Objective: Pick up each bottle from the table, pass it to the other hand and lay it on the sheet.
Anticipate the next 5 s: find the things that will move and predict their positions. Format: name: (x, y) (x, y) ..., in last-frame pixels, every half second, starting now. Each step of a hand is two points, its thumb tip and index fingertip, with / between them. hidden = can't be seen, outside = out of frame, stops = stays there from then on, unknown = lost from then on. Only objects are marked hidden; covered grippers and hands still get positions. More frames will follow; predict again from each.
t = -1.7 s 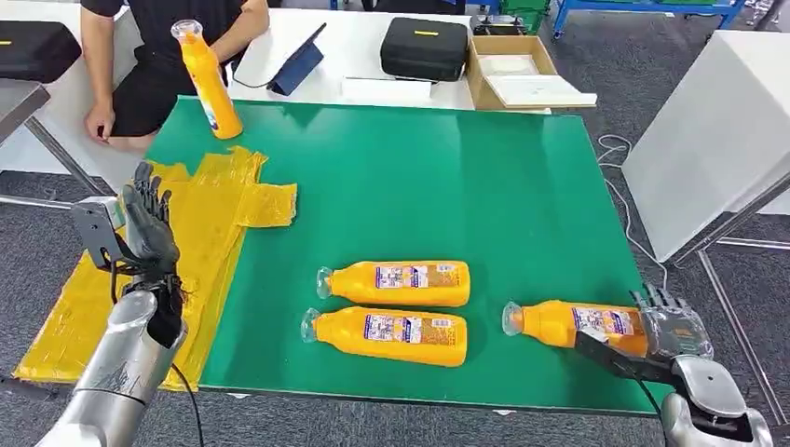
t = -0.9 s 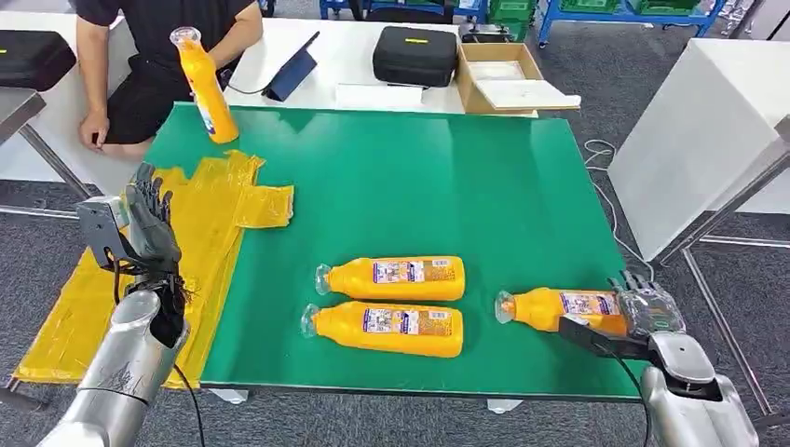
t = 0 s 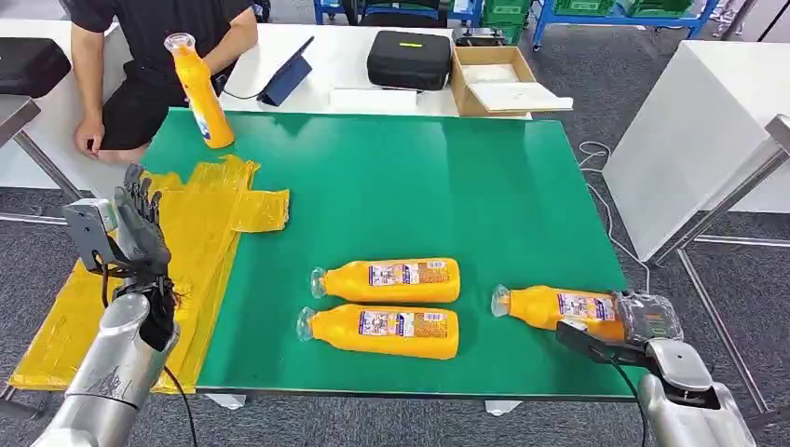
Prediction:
orange juice bottle: (568, 310) (564, 311) (558, 310) (547, 302) (535, 295) (525, 289) (521, 266) (522, 235) (523, 204) (455, 190) (386, 176)
orange juice bottle: (381, 330) (380, 330) (376, 331) (365, 330) (359, 330) (362, 330) stops
orange juice bottle: (389, 280) (387, 280) (382, 280) (372, 280) stops
left robot hand: (118, 189)/(133, 165) (115, 186)/(130, 161) (111, 184)/(126, 158) (99, 182)/(114, 154) (86, 187)/(100, 160) (82, 205)/(96, 178) (107, 221)/(122, 193) (148, 233)/(166, 203) (190, 245)/(210, 214) (238, 246)/(236, 205) (287, 247)/(263, 196)
right robot hand: (599, 332)/(610, 293) (595, 331)/(604, 285) (589, 329)/(595, 280) (577, 322)/(583, 278) (566, 317)/(571, 276) (562, 313)/(562, 269) (564, 296)/(563, 243) (568, 272)/(571, 207) (573, 247)/(578, 172) (505, 239)/(509, 171) (437, 230)/(440, 169)
human hand on the left: (97, 148)/(90, 157) (94, 150)/(87, 158) (88, 152)/(80, 161) (74, 156)/(65, 165) (69, 156)/(61, 164) (75, 146)/(66, 155) (79, 140)/(70, 149) (80, 138)/(71, 147) (81, 137)/(73, 146) (114, 103)/(113, 117) (147, 70)/(154, 88)

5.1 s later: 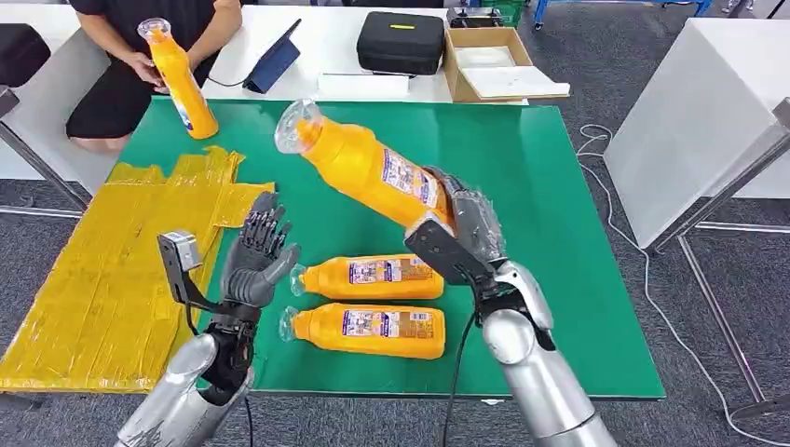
orange juice bottle: (373, 173) (326, 185) (279, 198) (254, 225) (253, 226) (252, 227) (240, 224) (226, 220) (212, 216) (190, 248) (205, 245)
left robot hand: (296, 247)/(268, 194) (289, 237)/(257, 188) (283, 227)/(247, 183) (285, 226)/(244, 172) (284, 226)/(244, 184) (282, 229)/(244, 186) (269, 234)/(240, 185) (253, 239)/(236, 183) (238, 244)/(231, 182) (217, 272)/(214, 219) (233, 264)/(218, 204)
right robot hand: (423, 228)/(426, 169) (380, 236)/(381, 186) (336, 245)/(336, 202) (309, 264)/(314, 222) (305, 265)/(307, 221) (303, 269)/(302, 219) (346, 252)/(346, 200) (400, 231)/(403, 176) (455, 210)/(459, 153) (452, 218)/(453, 156) (447, 236)/(452, 177)
human hand on the left: (153, 63)/(162, 83) (149, 72)/(154, 91) (146, 81)/(147, 100) (102, 123)/(89, 137) stops

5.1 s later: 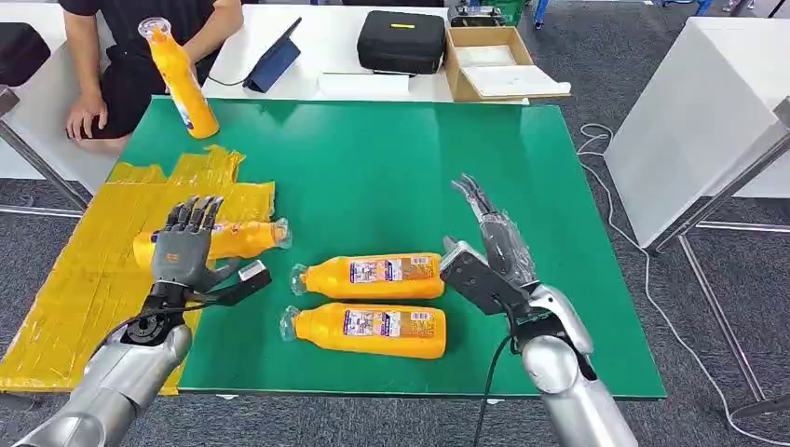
orange juice bottle: (210, 242) (215, 225) (204, 227) (145, 178) (94, 108) (133, 97) (143, 96) stops
orange juice bottle: (367, 330) (367, 330) (367, 330) (367, 330) (367, 326) (367, 318) (370, 307) (374, 307) (379, 247) (384, 207) (339, 214)
orange juice bottle: (372, 277) (372, 277) (372, 277) (372, 277) (372, 274) (372, 266) stops
left robot hand: (238, 261)/(220, 198) (210, 227)/(202, 179) (172, 190)/(147, 147) (155, 201)/(127, 157) (146, 200)/(119, 156) (145, 192)/(119, 147) (145, 179)/(122, 137) (147, 173)/(138, 141) (150, 208)/(168, 187) (187, 226)/(182, 199) (231, 239)/(211, 201)
right robot hand: (447, 240)/(453, 182) (437, 278)/(451, 206) (405, 335)/(404, 269) (386, 348)/(388, 292) (386, 343)/(389, 291) (396, 336)/(400, 285) (398, 330)/(406, 289) (404, 331)/(410, 290) (427, 288)/(428, 235) (441, 256)/(438, 198) (394, 252)/(394, 204)
human hand on the left: (102, 123)/(89, 137) (107, 117)/(96, 128) (148, 182)/(121, 205) (136, 149)/(108, 172) (103, 93)/(92, 119) (128, 108)/(132, 140) (113, 108)/(97, 119) (117, 116)/(102, 127) (128, 95)/(125, 107) (150, 61)/(163, 79) (148, 52)/(160, 75)

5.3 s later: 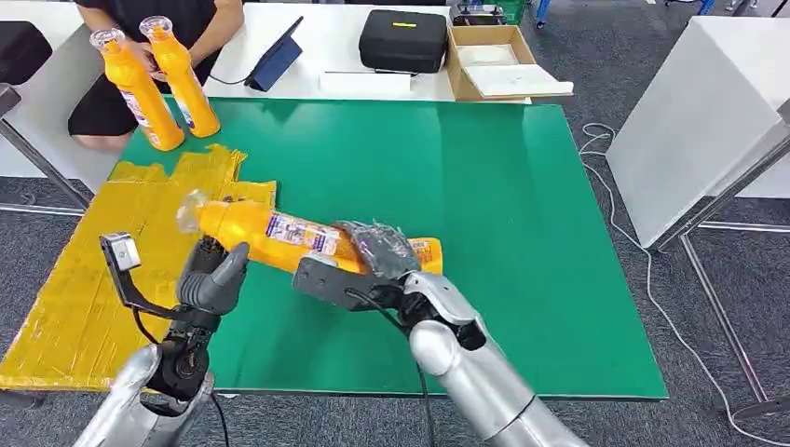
orange juice bottle: (279, 240) (263, 232) (241, 234) (219, 236) (220, 240) (197, 245) (164, 250) (136, 254) (133, 259) (168, 257) (168, 258)
left robot hand: (244, 245)/(225, 200) (241, 231)/(217, 185) (234, 227)/(212, 185) (227, 223)/(207, 184) (230, 227)/(212, 190) (203, 225)/(180, 188) (180, 236)/(160, 193) (174, 257)/(165, 203) (172, 272)/(153, 212) (182, 271)/(144, 214) (156, 247)/(133, 200)
right robot hand: (336, 268)/(338, 223) (318, 264)/(322, 222) (296, 272)/(302, 229) (274, 279)/(283, 236) (272, 285)/(275, 238) (294, 285)/(295, 238) (306, 281)/(309, 234) (302, 276)/(305, 229) (304, 274)/(308, 226) (325, 274)/(333, 225) (358, 273)/(370, 222)

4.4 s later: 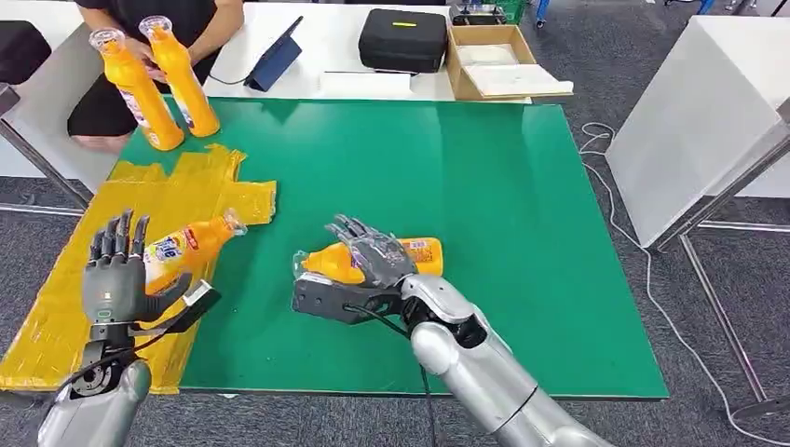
orange juice bottle: (168, 257) (168, 258) (169, 258) (169, 259) (170, 259) (170, 259) (170, 259) (170, 259) (163, 254) (101, 187) (80, 91)
orange juice bottle: (370, 262) (370, 262) (370, 262) (370, 262) (370, 262) (370, 262) (372, 262) (376, 262) (368, 271) (366, 285) (377, 287)
left robot hand: (188, 275)/(146, 217) (161, 252)/(135, 203) (135, 228)/(124, 189) (109, 205)/(114, 174) (114, 194)/(118, 160) (122, 187)/(128, 153) (127, 184)/(136, 150) (118, 190)/(129, 154) (105, 200)/(116, 162) (99, 197)/(112, 160) (104, 189)/(118, 153)
right robot hand: (318, 274)/(326, 226) (351, 273)/(363, 223) (384, 272)/(399, 219) (417, 270)/(436, 216) (407, 273)/(421, 220) (400, 275)/(411, 228) (397, 277)/(407, 236) (404, 279)/(416, 238) (399, 287)/(409, 247) (399, 298)/(403, 255) (411, 299)/(414, 254)
human hand on the left: (148, 52)/(160, 75) (149, 54)/(162, 78) (150, 55)/(164, 80) (151, 57)/(165, 83) (151, 57)/(165, 83) (151, 58)/(165, 84) (141, 82)/(150, 108) (105, 189)/(94, 211) (112, 236)/(98, 258) (100, 171)/(83, 193) (107, 86)/(98, 105)

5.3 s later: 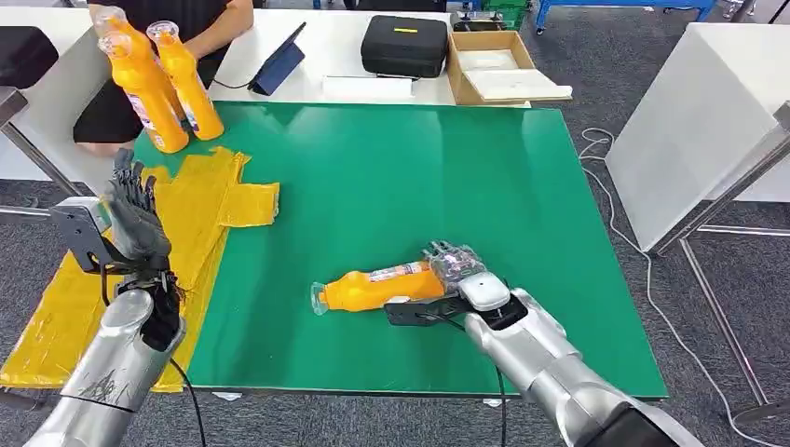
orange juice bottle: (140, 67) (153, 65) stops
orange juice bottle: (386, 286) (388, 284) (390, 282) (390, 289) (390, 296) (391, 289) (397, 279) (407, 282) (408, 284) (416, 283) (421, 280)
left robot hand: (111, 185)/(125, 151) (116, 179)/(129, 143) (119, 180)/(133, 145) (115, 187)/(129, 151) (104, 198)/(120, 161) (98, 198)/(114, 161) (94, 199)/(110, 163) (96, 189)/(111, 154) (99, 184)/(113, 150) (102, 183)/(116, 149) (108, 184)/(126, 152)
right robot hand: (417, 298)/(423, 251) (420, 297)/(425, 250) (419, 294)/(424, 249) (409, 287)/(416, 241) (400, 284)/(406, 235) (391, 295)/(395, 246) (386, 306)/(390, 259) (400, 307)/(404, 258) (411, 303)/(418, 254) (435, 299)/(447, 252) (448, 297)/(461, 253)
human hand on the left: (133, 59)/(138, 81) (142, 59)/(150, 81) stops

